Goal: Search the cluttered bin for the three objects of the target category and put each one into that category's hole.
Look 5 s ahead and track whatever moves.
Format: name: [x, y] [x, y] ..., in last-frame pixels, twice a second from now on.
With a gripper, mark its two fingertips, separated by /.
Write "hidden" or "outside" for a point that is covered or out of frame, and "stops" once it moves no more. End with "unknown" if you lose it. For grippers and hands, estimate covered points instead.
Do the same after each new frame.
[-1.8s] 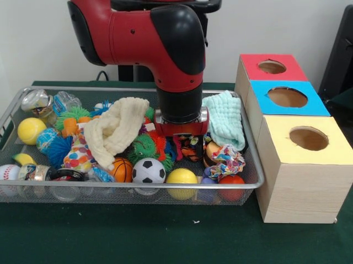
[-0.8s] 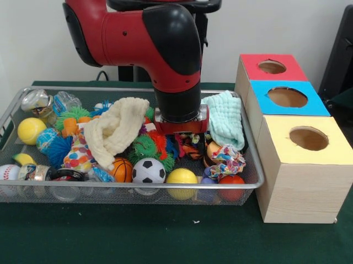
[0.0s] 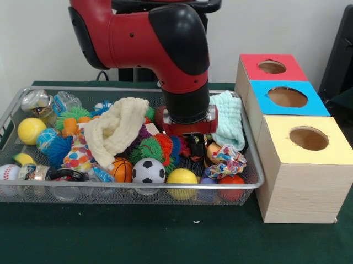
gripper: [197, 154]/[197, 154] [196, 151]/[196, 151] [195, 144]/[195, 144] [205, 142]/[183, 144] [203, 144]/[182, 146] [204, 161]/[183, 163] [204, 162]/[184, 164] [202, 153]/[183, 156] [201, 149]/[181, 152] [201, 148]/[182, 150] [200, 151]/[181, 153]

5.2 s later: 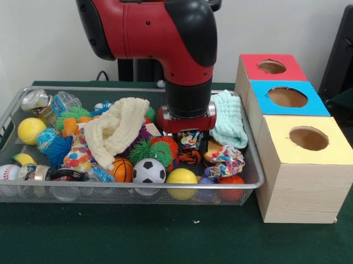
orange tiger-striped plush toy: [190, 156] [191, 157] [194, 155] [198, 148] [198, 139] [191, 119] [184, 117] [184, 131] [192, 122] [199, 97] [200, 75]
multicolored dotted scrunchie: [190, 137] [191, 140] [194, 140] [197, 135] [197, 128] [194, 109] [185, 102] [183, 114] [188, 102] [191, 73] [190, 46]
mint green cloth: [227, 119] [227, 116] [228, 116] [228, 114] [226, 111] [225, 112] [223, 112] [223, 112] [222, 112] [219, 111] [218, 110]
multicolored spiky caterpillar toy: [166, 150] [168, 151] [173, 151] [181, 153] stops
toy hamburger: [216, 153] [221, 150] stops
gripper: [198, 153]/[179, 155] [199, 157]/[180, 160] [202, 156]/[183, 158] [197, 150]/[190, 151] [192, 143]/[192, 143] [186, 119]/[186, 119] [178, 119]/[178, 119] [179, 134]/[179, 134] [188, 130]/[188, 130] [197, 99]/[197, 99] [193, 72]/[193, 72]

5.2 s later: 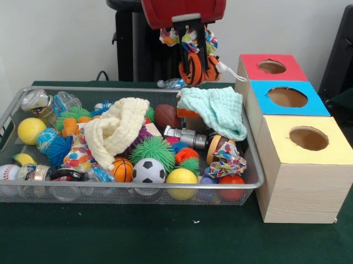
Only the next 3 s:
orange tiger-striped plush toy: [199, 69] [197, 65] [201, 59] [222, 49] [234, 45] [244, 60] [257, 76]
multicolored dotted scrunchie: [189, 38] [189, 38] [196, 38] [218, 32] [231, 30] [242, 44] [257, 60]
gripper: [193, 71]/[193, 71] [190, 68]/[190, 68] [197, 61]/[196, 62] [218, 52]/[218, 52] [229, 48]/[229, 48] [238, 60]/[238, 60] [256, 82]/[256, 82]

